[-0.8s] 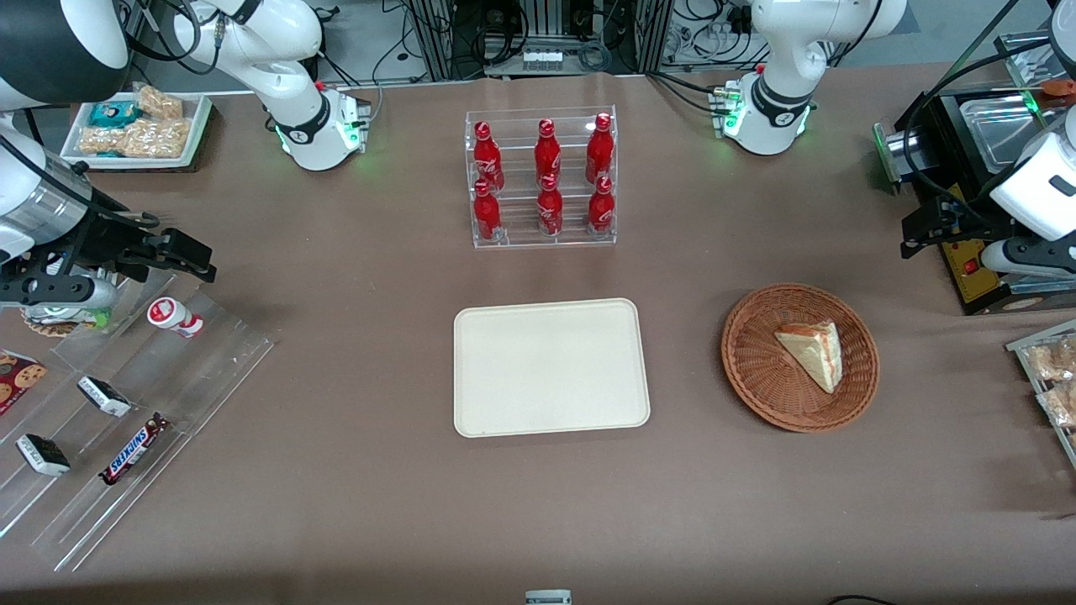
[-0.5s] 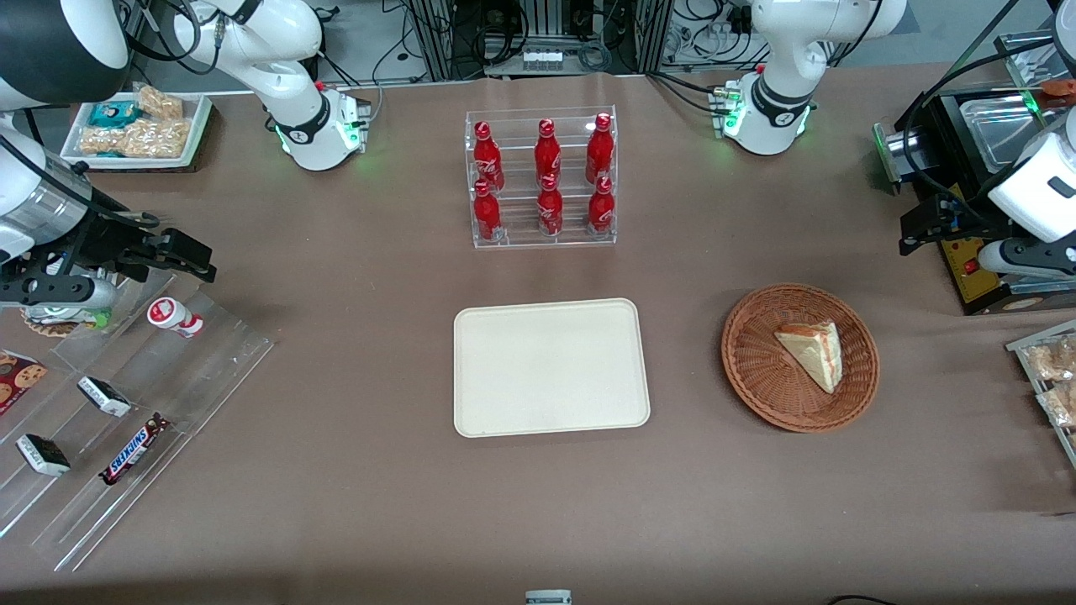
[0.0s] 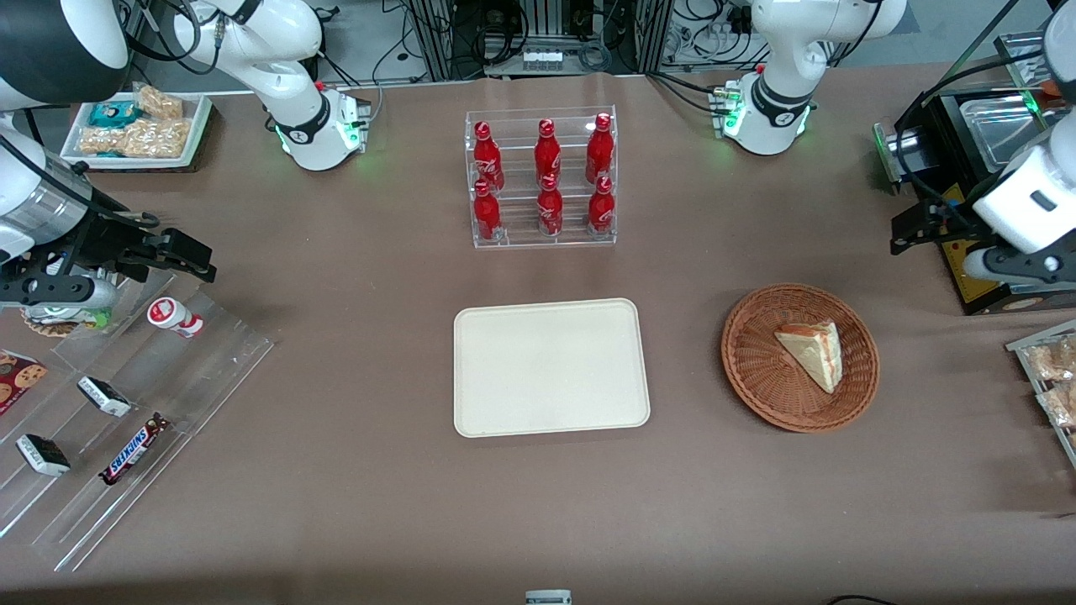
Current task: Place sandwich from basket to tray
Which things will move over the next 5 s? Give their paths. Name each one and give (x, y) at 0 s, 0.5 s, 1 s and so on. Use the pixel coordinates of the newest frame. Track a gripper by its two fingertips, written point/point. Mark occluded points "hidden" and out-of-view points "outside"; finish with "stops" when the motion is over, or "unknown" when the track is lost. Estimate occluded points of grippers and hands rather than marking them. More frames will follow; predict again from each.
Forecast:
triangular sandwich: (814, 353) (814, 353) (814, 353) (814, 353) (808, 355) (736, 368) (611, 379) (549, 374) stops
gripper: (897, 249)/(966, 256) (847, 292)/(905, 295) (818, 331)/(861, 312) (808, 350)/(837, 323) (816, 341)/(827, 331) (749, 348)/(756, 344) (593, 353)/(601, 351) (546, 348)/(552, 347) (531, 355)/(563, 350) (605, 336)/(659, 322) (763, 341)/(822, 325)

